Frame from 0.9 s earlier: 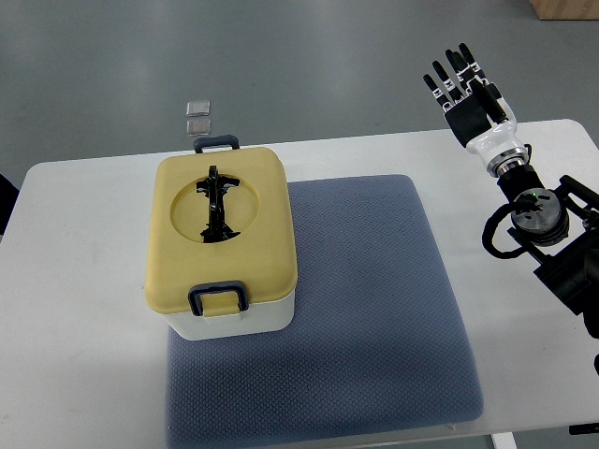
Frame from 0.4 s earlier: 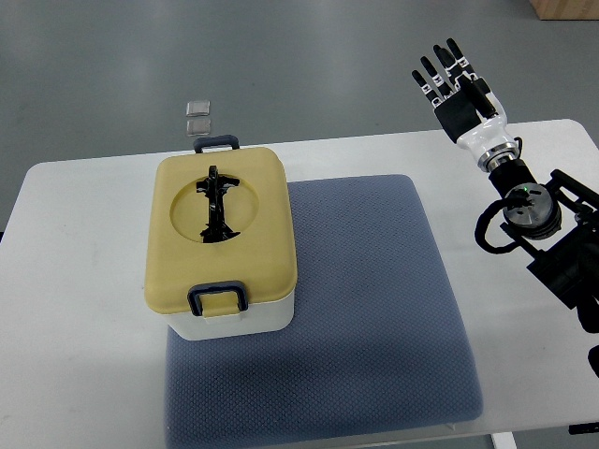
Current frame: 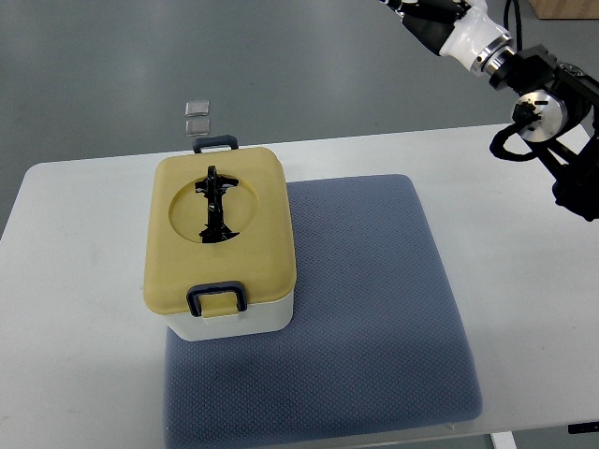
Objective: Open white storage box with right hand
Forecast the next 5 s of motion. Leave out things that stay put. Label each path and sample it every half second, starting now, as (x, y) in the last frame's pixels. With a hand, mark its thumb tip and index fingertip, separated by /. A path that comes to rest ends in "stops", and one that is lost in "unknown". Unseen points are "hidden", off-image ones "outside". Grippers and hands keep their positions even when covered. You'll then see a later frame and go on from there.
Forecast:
yellow lid with black handle: (221, 227) (221, 227) (221, 227) (221, 227) (221, 227) (208, 207) (255, 151) (357, 160) (391, 189) (377, 228) (385, 243)
right robot hand: outside (291, 157)/(218, 85) (267, 179)/(194, 116) (240, 192)/(170, 127) (220, 196)/(146, 147) (210, 167)/(162, 152) (274, 106)/(234, 94) (374, 120)/(338, 106) (407, 154)/(375, 141) (390, 193)/(350, 172) (397, 196)/(354, 156)

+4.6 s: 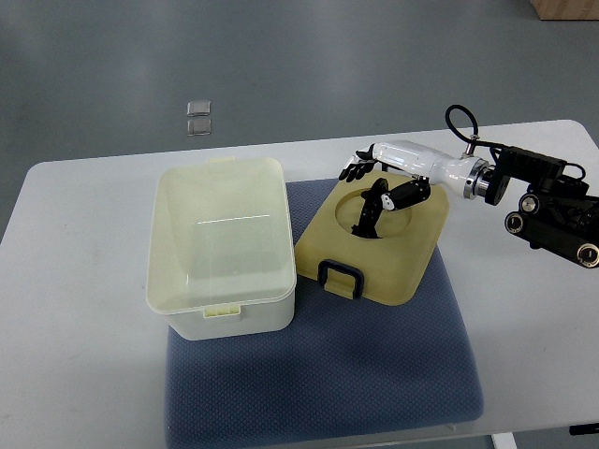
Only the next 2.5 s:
yellow lid with black handle: (373, 237) (389, 245) (405, 253) stops
right robot hand: (384, 201)/(342, 178) (400, 195)/(357, 150) (416, 189)/(372, 123) (396, 54)/(399, 3) outside (456, 80)/(434, 47)

